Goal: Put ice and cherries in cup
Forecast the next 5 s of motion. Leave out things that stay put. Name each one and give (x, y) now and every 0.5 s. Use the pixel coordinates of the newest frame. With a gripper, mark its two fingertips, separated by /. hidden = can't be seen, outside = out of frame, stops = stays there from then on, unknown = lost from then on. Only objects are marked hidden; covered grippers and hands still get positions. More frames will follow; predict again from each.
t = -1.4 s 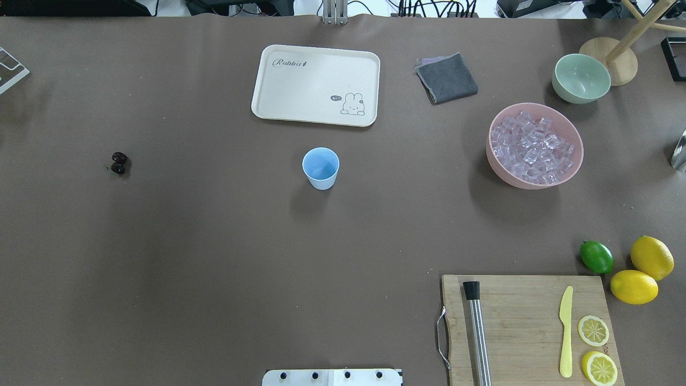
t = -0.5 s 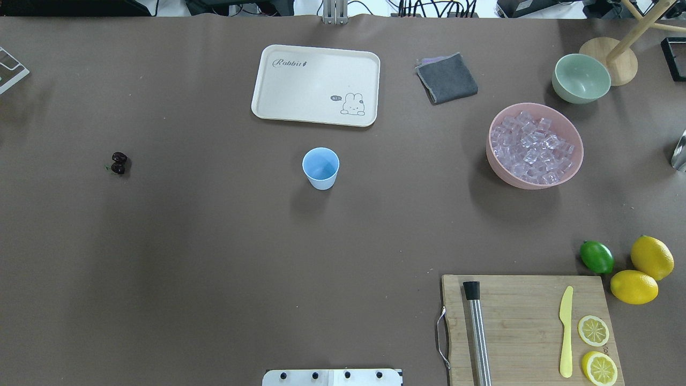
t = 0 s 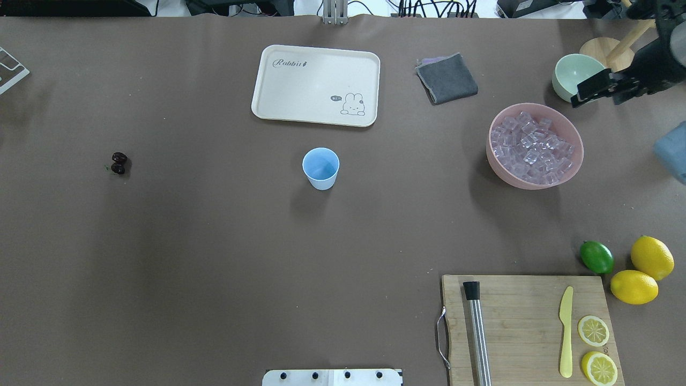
clear ice cube: (525, 153) (525, 153) (525, 153) (525, 153) (525, 153) (525, 153) (524, 152) (502, 135) (449, 134) (385, 143) (320, 153)
robot's right gripper: (575, 104)/(613, 100) (532, 135)/(570, 129) (519, 145)/(556, 138) (516, 147)/(551, 141) (511, 155)/(546, 148) (515, 157)/(541, 151) (519, 154)/(531, 152) (508, 141)/(521, 138) (420, 124)/(435, 122) (326, 128)/(341, 127) (314, 146)/(328, 146)

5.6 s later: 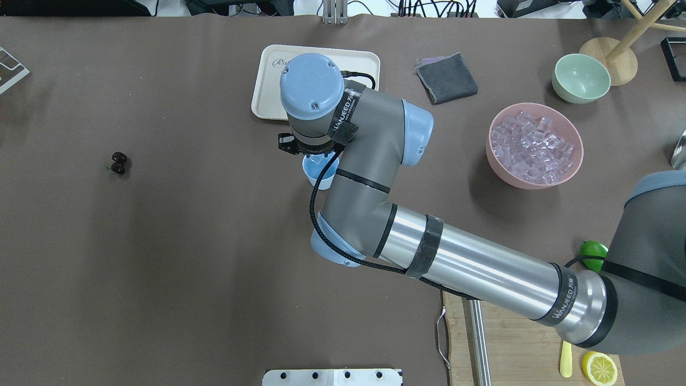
clear ice cube: (315, 159) (318, 173) stops
clear ice cube: (524, 147) (524, 147) (524, 147) (524, 147) (524, 147) (524, 147) (524, 147) (524, 147) (524, 147) (527, 146) (459, 134)
robot's right gripper: (309, 153)/(324, 152) (306, 138)/(342, 136) (395, 115)/(436, 109) (489, 128)/(522, 113) (507, 135)/(534, 117) (513, 139)/(541, 121) (512, 143)/(539, 126) (514, 147)/(539, 131) (517, 148)/(536, 135) (523, 144)/(530, 139) (472, 133)/(480, 129)

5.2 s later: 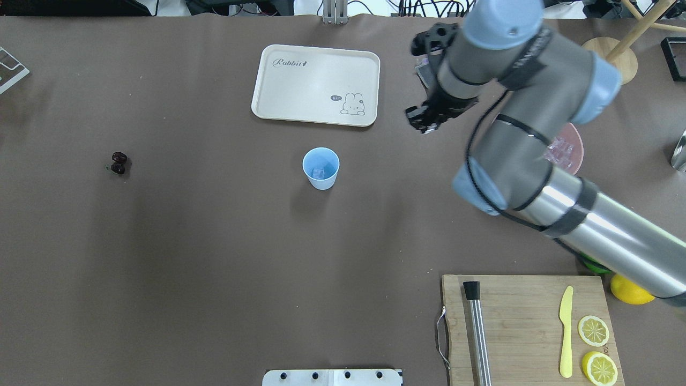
clear ice cube: (429, 129) hidden (314, 151) (315, 152) hidden (326, 170) stops
robot's left gripper: outside outside outside outside outside outside outside outside/(4, 83) outside/(6, 84) outside/(7, 87) outside/(9, 91)
robot's right gripper: (418, 129)/(428, 126) (315, 139)/(325, 137) (307, 148)/(317, 146) (311, 152)/(325, 149) (325, 131)/(367, 123) (457, 126)/(493, 112) (515, 137)/(547, 120) (532, 140)/(564, 122) (530, 148)/(561, 130) stops

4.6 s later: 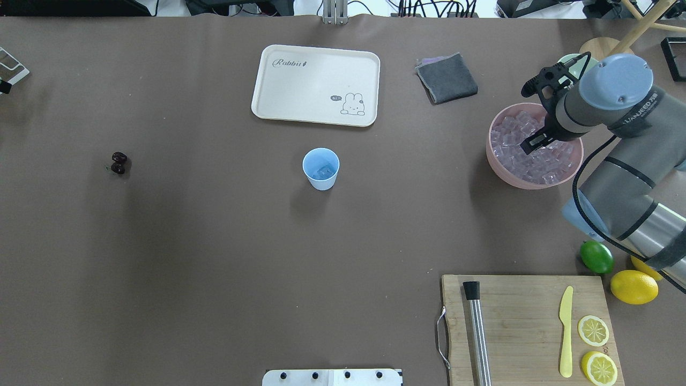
clear ice cube: (537, 153) (537, 153) (537, 153) (537, 153) (536, 153) (535, 152) (536, 152) (535, 149) (525, 141) (450, 123) (370, 135)
robot's left gripper: outside/(8, 88) outside/(9, 91) outside/(10, 93) outside/(10, 94) outside/(12, 95) outside/(16, 99) outside/(23, 91) outside/(26, 88) outside/(27, 88) outside/(29, 83) (2, 70)/(38, 79)
robot's right gripper: (529, 148)/(556, 132) (532, 146)/(558, 130) (535, 144)/(559, 129) (537, 142)/(559, 129) (536, 143)/(554, 131) (536, 140)/(549, 132) (541, 140)/(550, 134) (543, 138)/(552, 132) (528, 130)/(538, 124) (437, 116)/(448, 112) (353, 127)/(364, 125)

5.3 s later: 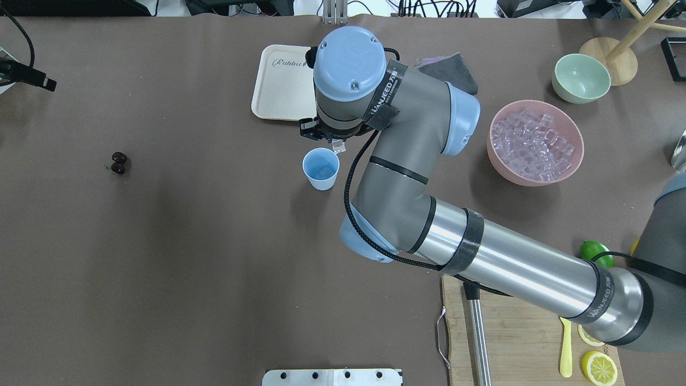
clear ice cube: (339, 146) (321, 156) (315, 162) (315, 166) stops
pair of dark cherries: (119, 163) (119, 163) (119, 163) (119, 163) (119, 163) (119, 163) (119, 163) (119, 163) (120, 162) (125, 160) (180, 133)
robot's left gripper: (18, 76)/(53, 86) (25, 80)/(59, 90) (25, 81)/(59, 90) (37, 80)/(71, 91) (79, 106)/(112, 118) (93, 129)/(125, 138) (100, 141)/(132, 151) (101, 151)/(131, 160) (110, 156)/(126, 160) (122, 152)/(128, 154) (176, 118)/(183, 119)
robot's right gripper: (329, 138)/(340, 137) (306, 147)/(317, 145) (308, 150)/(320, 149) (314, 142)/(354, 137) (475, 106)/(516, 97) (658, 101)/outside outside outside outside outside outside

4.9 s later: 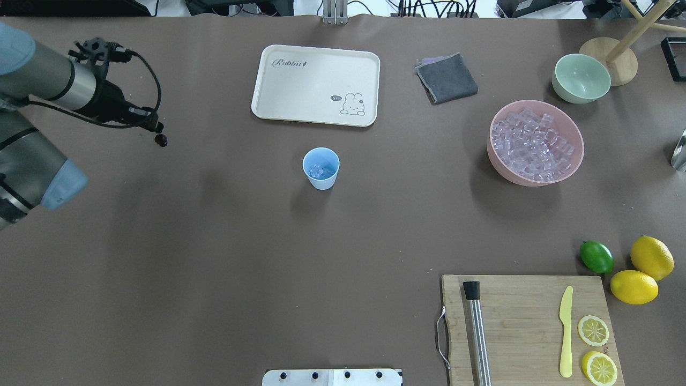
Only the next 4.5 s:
pair of dark cherries: (160, 135) (257, 124) (308, 137) (329, 151) (328, 164) (327, 172) stops
robot's left gripper: (157, 127)/(163, 128) (254, 112)/(260, 112) (312, 126)/(318, 126) (326, 140)/(332, 140) (323, 150)/(330, 150) (292, 142)/(329, 143) (140, 86)/(180, 87) outside/(0, 41) outside outside

